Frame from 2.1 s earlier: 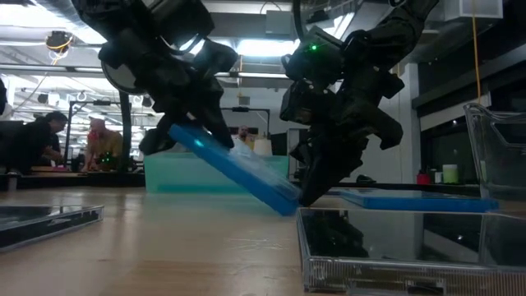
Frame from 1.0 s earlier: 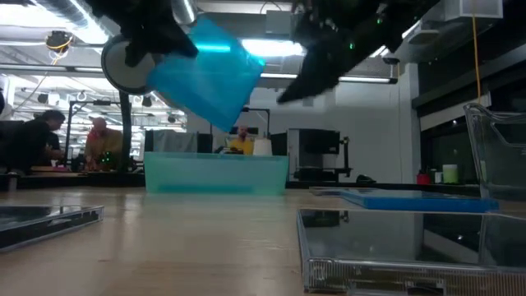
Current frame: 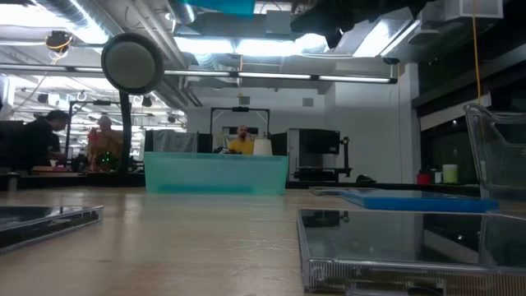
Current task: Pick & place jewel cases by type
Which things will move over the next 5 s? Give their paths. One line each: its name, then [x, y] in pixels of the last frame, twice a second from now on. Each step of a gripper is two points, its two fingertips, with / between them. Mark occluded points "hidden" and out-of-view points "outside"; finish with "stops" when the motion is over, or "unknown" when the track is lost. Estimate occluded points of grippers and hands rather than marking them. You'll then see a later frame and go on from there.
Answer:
translucent blue disc case: [224, 5] [220, 4] [230, 6] [230, 8] [216, 9] [217, 19] [218, 55] [241, 81] [192, 104] [194, 136] [197, 144]
robot's left gripper: outside outside outside outside outside outside [204, 42]/[206, 40] [234, 66]/[236, 66] [193, 88]/[193, 89] [197, 118]/[197, 119] [201, 136]/[201, 138]
robot's right gripper: [292, 27]/[292, 27] [292, 31]/[292, 32] [293, 34]/[293, 35] [294, 36]/[294, 37] [294, 36]/[294, 36] [294, 35]/[294, 35] [298, 23]/[298, 24] [317, 16]/[317, 17] [320, 23]/[320, 24] stops

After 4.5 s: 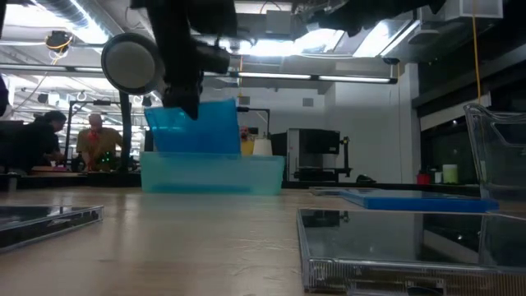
translucent blue disc case: [194, 136] [197, 144] [200, 152] [201, 162] [200, 175] [200, 180] stops
translucent blue disc case: [417, 201] [417, 201] [417, 201] [417, 201] [417, 201] [417, 201] [417, 201] [417, 201] [417, 201] [379, 200] [320, 199]
robot's left gripper: [197, 118]/[197, 119] [201, 136]/[201, 138] [205, 139]/[205, 141] [201, 143]/[201, 146] [201, 135]/[199, 143] [227, 57]/[230, 62] [231, 59]/[236, 59] [232, 84]/[232, 84] [238, 82]/[238, 82] [238, 82]/[239, 82] [233, 82]/[233, 82]
robot's right gripper: [320, 24]/[320, 24] [320, 24]/[320, 24] [320, 24]/[320, 25] [321, 25]/[321, 25] [321, 27]/[321, 27] [324, 31]/[323, 31] [365, 92]/[364, 92] [436, 164]/[436, 164] [454, 192]/[454, 192] [438, 204]/[438, 204] [375, 189]/[375, 189]

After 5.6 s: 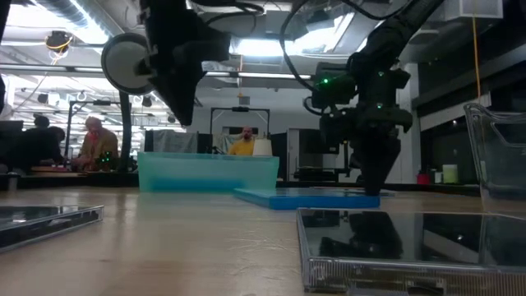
translucent blue disc case: [307, 198] [265, 199] [260, 199] [260, 199] [260, 199] [260, 199] [261, 199] [265, 198] [262, 184] [267, 161] [260, 160]
robot's left gripper: [186, 125]/[186, 125] [200, 127]/[201, 127] [194, 139]/[195, 138] [189, 158]/[211, 147] [185, 168]/[213, 156] [196, 196]/[225, 184] [210, 201]/[238, 187] [214, 192]/[242, 176] [220, 170]/[246, 153] [252, 136]/[274, 113] [246, 149]/[257, 139]
robot's right gripper: [370, 199]/[370, 199] [341, 189]/[341, 190] [343, 194]/[343, 195] [328, 192]/[327, 192] [322, 193]/[322, 193] [320, 199]/[320, 199] [317, 210]/[317, 210] [317, 210]/[317, 211] [317, 210]/[316, 210] [312, 209]/[312, 209] [312, 208]/[312, 208]

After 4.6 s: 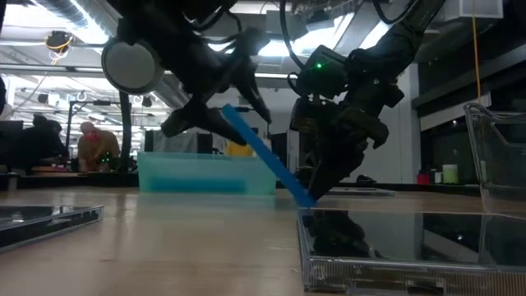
translucent blue disc case: [269, 156] [258, 160] [256, 159] [256, 105] [238, 58] [220, 10] hidden hidden [207, 3] hidden hidden
robot's left gripper: [247, 142]/[269, 122] [246, 149]/[255, 142] [251, 141]/[253, 139] [250, 82]/[252, 80] [228, 13]/[229, 11] outside outside outside outside outside outside
robot's right gripper: [312, 208]/[311, 209] [312, 208]/[312, 208] [312, 200]/[312, 200] [314, 171]/[314, 171] [306, 116]/[306, 117] [305, 77]/[305, 77] [302, 66]/[302, 66] [304, 26]/[304, 26] [311, 5]/[311, 6] stops

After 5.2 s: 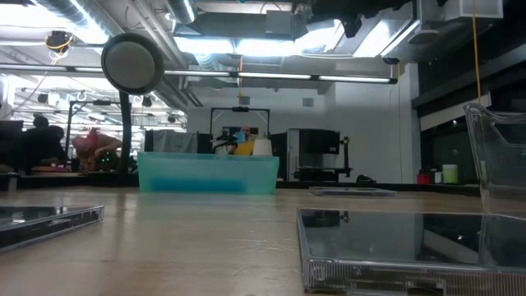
translucent blue disc case: hidden [261, 2] hidden hidden [227, 12] [198, 54] [195, 68] [190, 40] [175, 13] [169, 41] [170, 96]
robot's left gripper: outside outside outside outside outside [188, 39]/[190, 37] [185, 51]/[187, 49] [179, 29]/[181, 28] outside [157, 18]/[157, 15] [173, 80]/[173, 79]
robot's right gripper: [313, 9]/[313, 9] [313, 11]/[313, 11] [315, 15]/[315, 16] [316, 18]/[316, 18] [318, 23]/[318, 24] [318, 32]/[318, 32] [318, 36]/[318, 36] [320, 40]/[320, 41] stops

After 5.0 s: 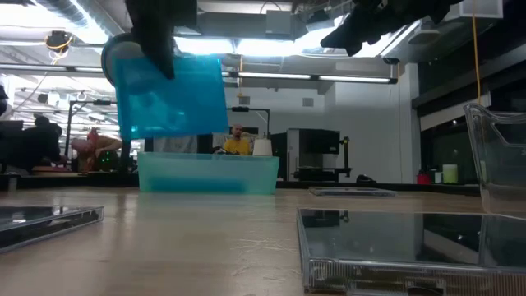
translucent blue disc case: [170, 96] [196, 104] [203, 114] [203, 129] [200, 144] [201, 151] [203, 158] [202, 167] [200, 175] stops
robot's left gripper: [173, 80]/[173, 79] [198, 92]/[198, 93] [211, 101]/[211, 102] [204, 116]/[204, 118] [202, 131]/[202, 133] [205, 144]/[204, 145] [205, 148]/[205, 151] [202, 154]/[199, 163] [215, 137]/[214, 147] [232, 95]/[235, 100] [243, 41]/[246, 40]
robot's right gripper: [322, 42]/[322, 43] [322, 43]/[322, 43] [323, 45]/[323, 46] [323, 46]/[323, 47] [323, 47]/[323, 47] [324, 47]/[323, 47] [324, 47]/[324, 48] [324, 48]/[324, 48] [324, 48]/[324, 48] [327, 52]/[327, 52] [341, 75]/[341, 75]

